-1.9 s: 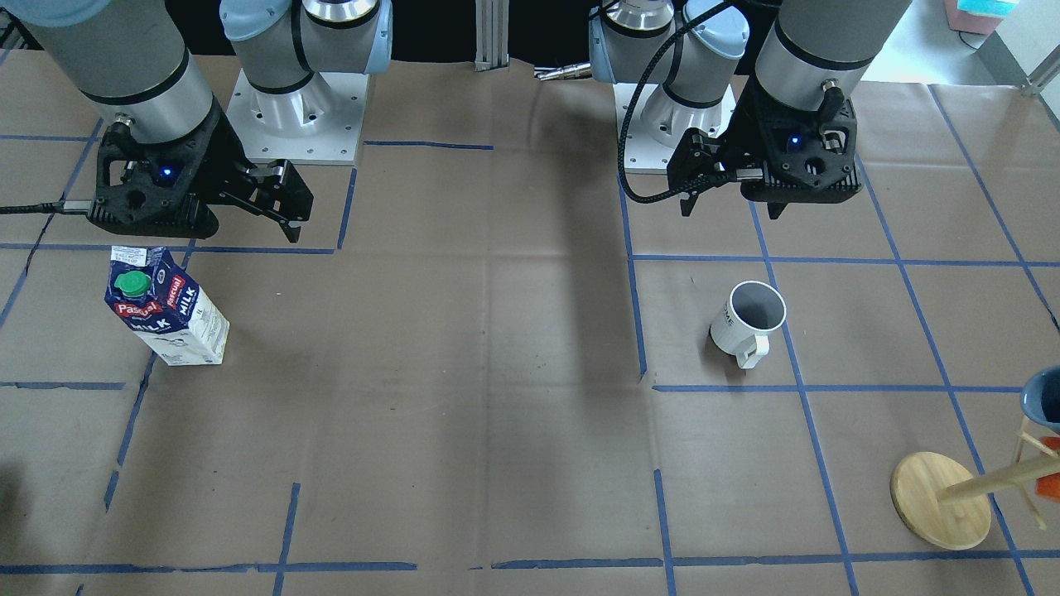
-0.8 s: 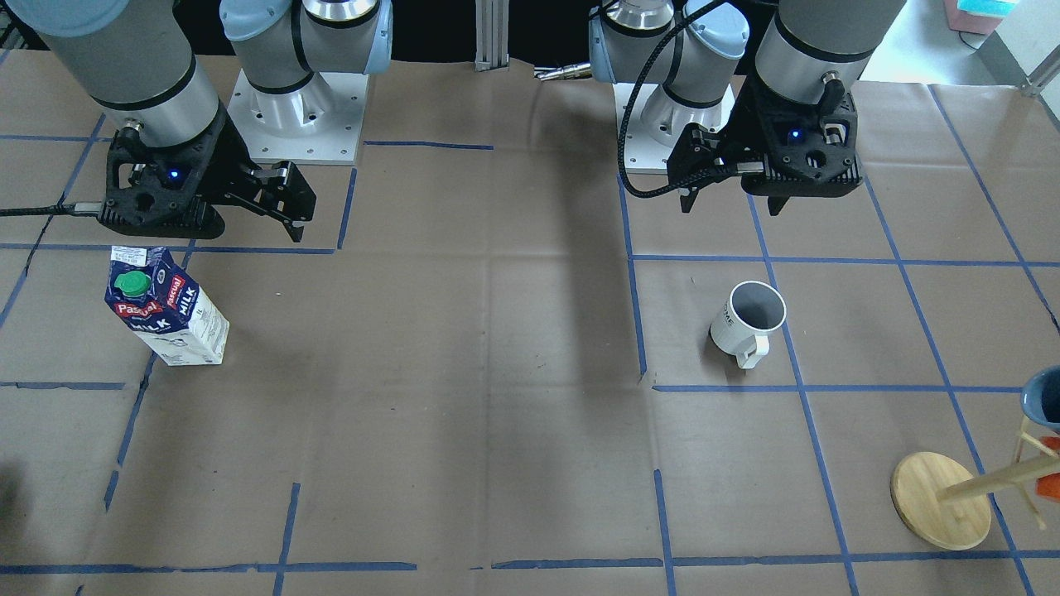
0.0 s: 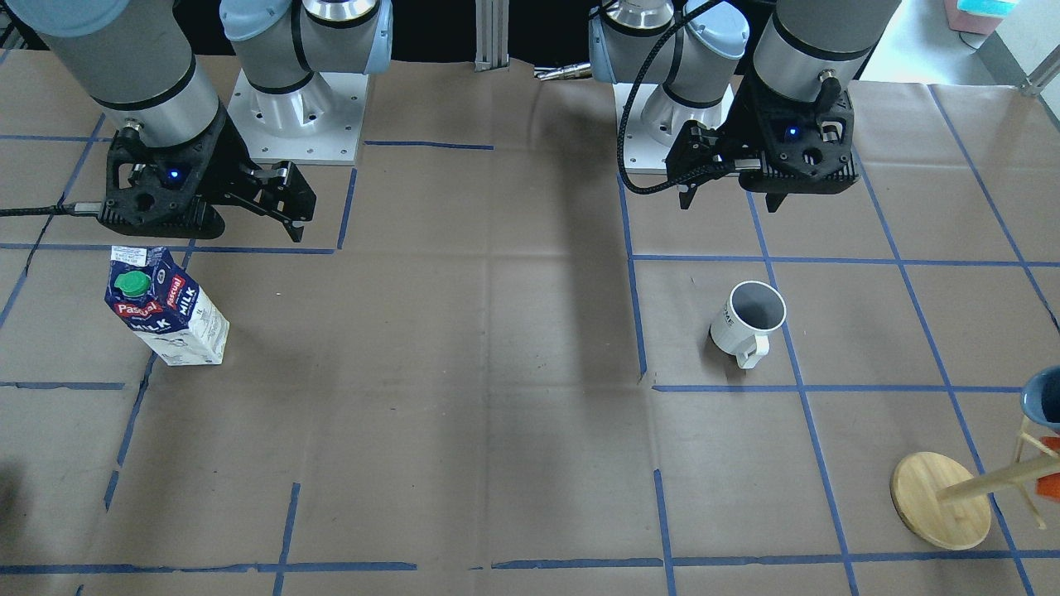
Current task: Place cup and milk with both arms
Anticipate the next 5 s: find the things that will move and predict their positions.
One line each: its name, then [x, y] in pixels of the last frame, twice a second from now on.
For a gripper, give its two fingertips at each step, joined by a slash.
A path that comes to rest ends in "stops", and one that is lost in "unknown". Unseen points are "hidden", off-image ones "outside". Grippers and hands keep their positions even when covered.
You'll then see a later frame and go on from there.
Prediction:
white mug: [747, 323] [747, 323] [747, 323] [747, 323] [747, 323] [747, 323] [747, 323] [747, 325] [747, 328] [685, 368] [620, 410]
robot's left gripper: [765, 207]/[686, 205] [783, 215]/[706, 214] [792, 224]/[720, 224] [805, 254]/[742, 253] [817, 274]/[759, 277] [819, 304]/[762, 308] [812, 312]/[757, 314] [796, 315]/[762, 316] [781, 316]/[771, 317] [781, 335]/[779, 335] [690, 400]/[688, 400]

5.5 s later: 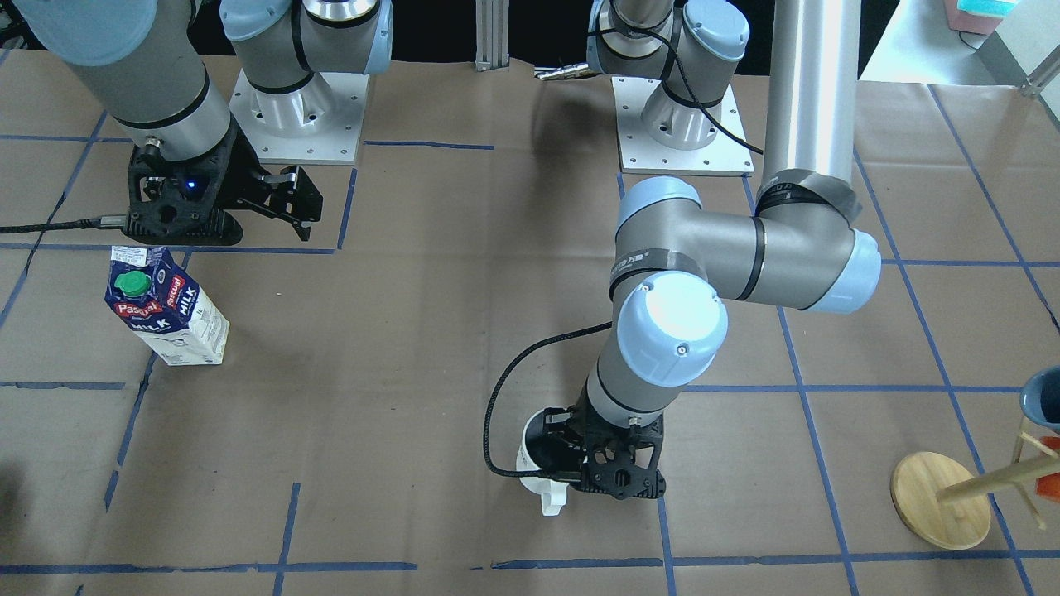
white mug: [548, 455] [537, 458] [526, 461] [520, 463] stops
robot's left gripper: [593, 446]/[590, 446] [556, 462]/[554, 462] [551, 461]/[549, 461] [550, 461]/[548, 461] [549, 463]/[547, 463] [550, 464]/[543, 463] [573, 458]/[523, 451] [630, 358]/[555, 349] [695, 219]/[621, 215] [728, 185]/[653, 184] [727, 183]/[652, 182]
robot's right gripper: [306, 236]/[227, 234] [306, 236]/[227, 234] [304, 236]/[225, 234] [298, 237]/[219, 236] [292, 237]/[212, 236] [287, 241]/[207, 241] [227, 243]/[144, 245] [141, 243]/[58, 248] [149, 267]/[70, 273] [173, 271]/[99, 277] [185, 279]/[114, 285]

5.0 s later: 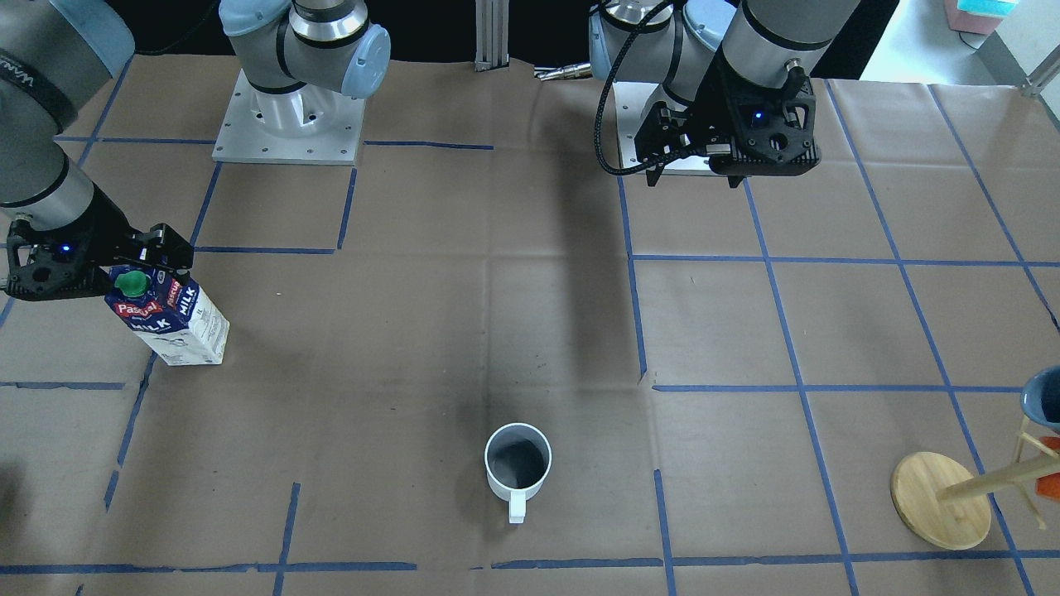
milk carton with green cap: [167, 308] [161, 311] [155, 313] [164, 326] [186, 349] [233, 378] [340, 420] [441, 459] stops
robot's left gripper: [727, 183]/[652, 181] [729, 201]/[654, 197] [743, 205]/[666, 200] stops
robot's right gripper: [185, 279]/[114, 285] [187, 284]/[124, 289] [175, 288]/[135, 292] [134, 282]/[93, 284] [130, 275]/[87, 274] [234, 358]/[188, 357] [391, 443]/[348, 444] [460, 448]/[421, 448] [465, 452]/[427, 452] [471, 454]/[393, 453] [444, 421]/[359, 421]

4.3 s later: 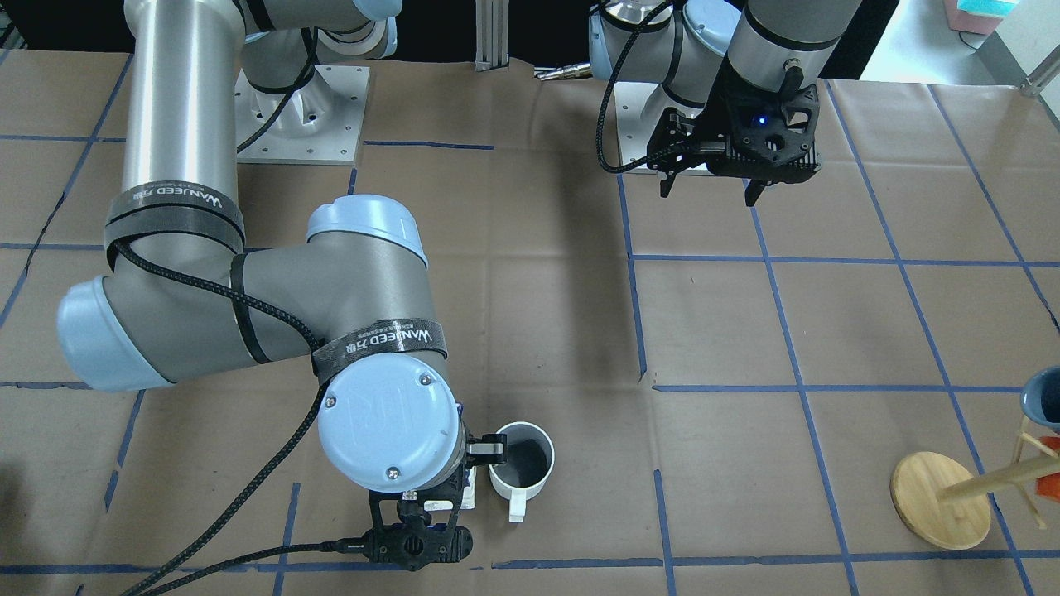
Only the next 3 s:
robot's right gripper: [470, 453]/[411, 452] [461, 444]/[378, 442] [394, 372]/[305, 372] [300, 286]/[215, 287] [302, 238]/[222, 234] [307, 228]/[229, 221] [299, 227]/[220, 220]

